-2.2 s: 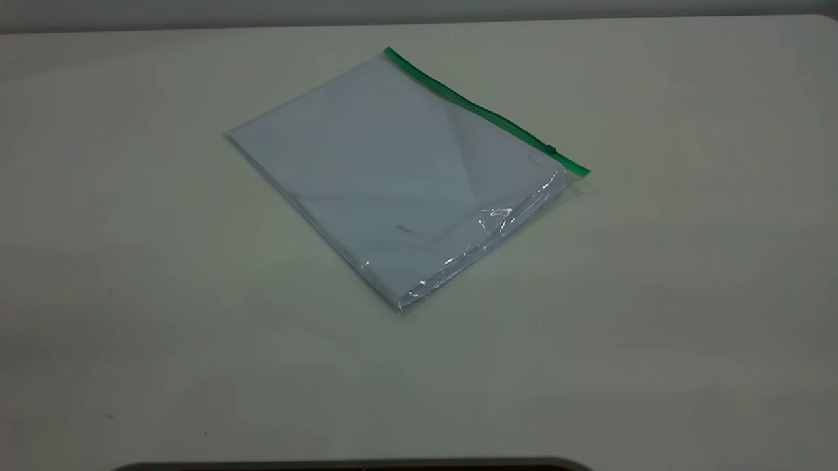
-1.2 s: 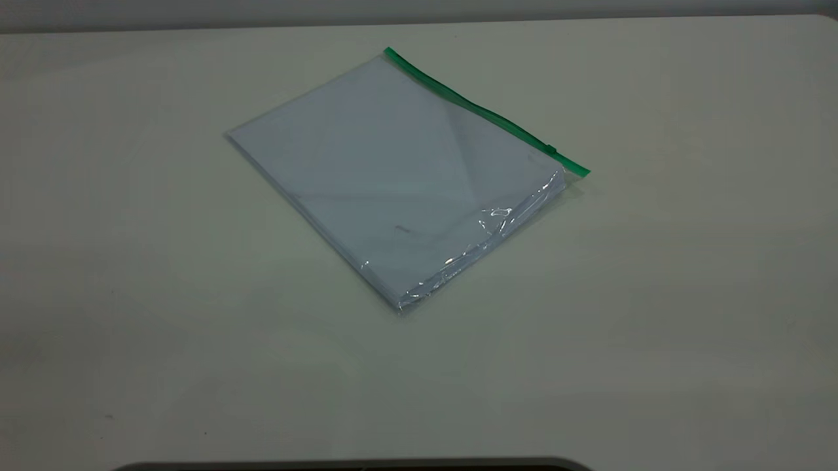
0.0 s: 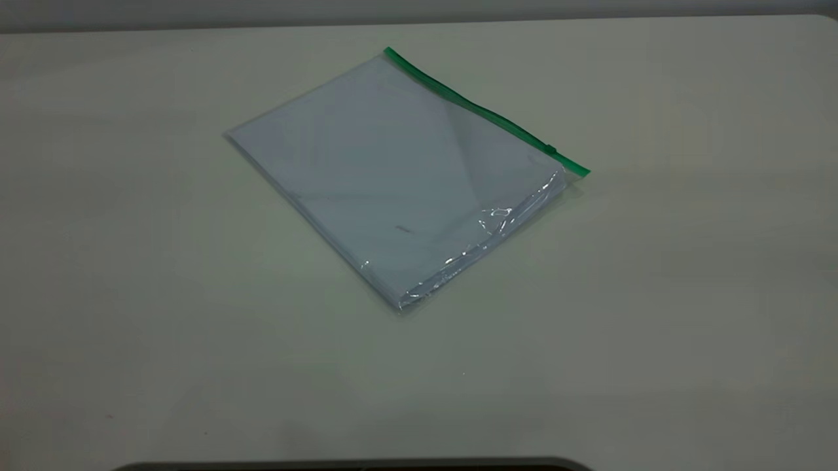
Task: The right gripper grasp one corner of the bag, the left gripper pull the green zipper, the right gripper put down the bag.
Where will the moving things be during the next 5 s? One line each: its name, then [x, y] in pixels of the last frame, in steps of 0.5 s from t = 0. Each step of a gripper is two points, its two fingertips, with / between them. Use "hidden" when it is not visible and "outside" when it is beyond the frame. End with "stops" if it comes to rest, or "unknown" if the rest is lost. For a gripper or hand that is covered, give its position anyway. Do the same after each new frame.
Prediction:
clear plastic bag with green zipper: [399, 174] [399, 174] [399, 174] [399, 174] [399, 174] [399, 174] [399, 174] [399, 174] [399, 174] [393, 172] [393, 213]
robot's right gripper: outside outside outside [672, 115]/[721, 128] [587, 129]/[624, 148] [556, 162]/[588, 179] [556, 172]/[587, 190] [572, 176]/[601, 195] [526, 174]/[555, 191] [518, 165]/[522, 167] [518, 157]/[518, 157]

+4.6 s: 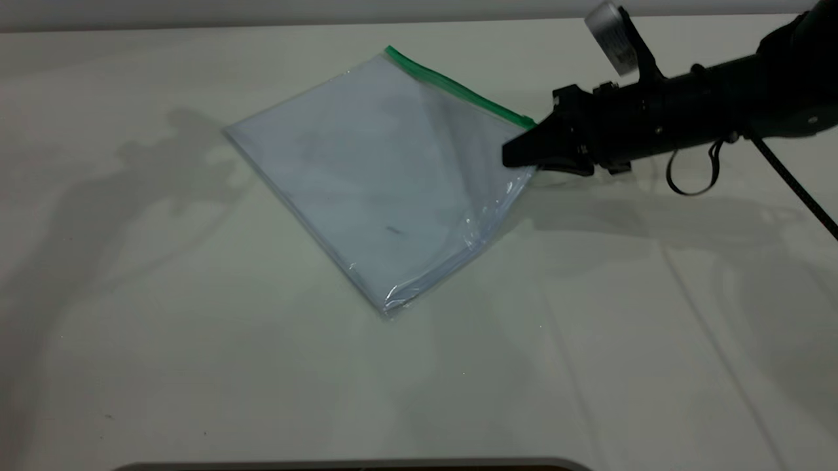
clear plastic bag with green zipper: [390, 171] [393, 226] [357, 208] [322, 190] [296, 186] [285, 195] [285, 195] [286, 195] [288, 195] [301, 190] [333, 171]
robot's left gripper: outside outside outside/[270, 2] outside/[315, 21] [322, 4]/[333, 32] [342, 6]/[352, 37] [350, 31]/[360, 60] [360, 33]/[363, 44] [356, 45]/[359, 52] [359, 46]/[360, 49] [324, 40]/[325, 43]
robot's right gripper: [509, 155]/[511, 156] [521, 148]/[522, 148] [458, 120]/[459, 119] [392, 69]/[393, 68] [376, 69]/[376, 67] [365, 76]/[365, 75] [365, 77]/[365, 75] [365, 77]/[365, 75] [366, 78]/[366, 76] [382, 71]/[382, 70] [448, 31]/[448, 31]

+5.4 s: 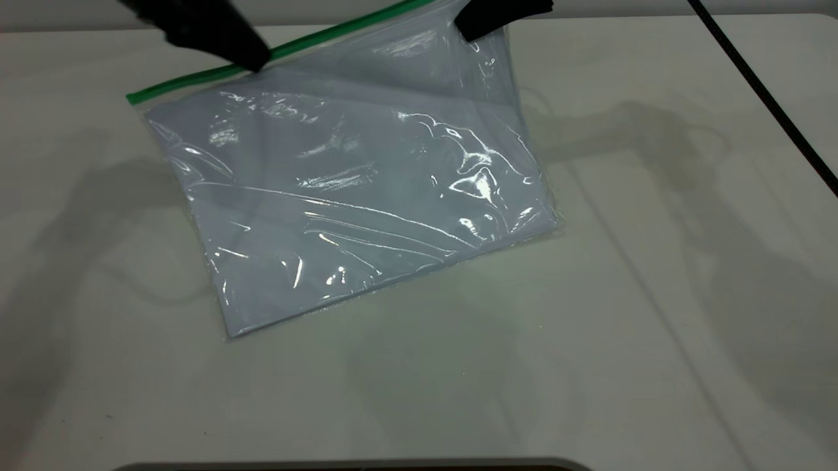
clear plastic bag with green zipper: [359, 156] [362, 160] [375, 167] [386, 196] [394, 217] stops
robot's left gripper: [260, 66]/[261, 69] [185, 101]/[185, 103] [166, 119]/[166, 121] [161, 119]/[163, 124] [134, 79]/[156, 88] outside outside outside outside outside outside
robot's right gripper: [469, 25]/[469, 25] [471, 26]/[472, 26] [480, 34]/[480, 34] [485, 38]/[489, 36] [519, 23]/[541, 19] outside outside outside outside outside outside

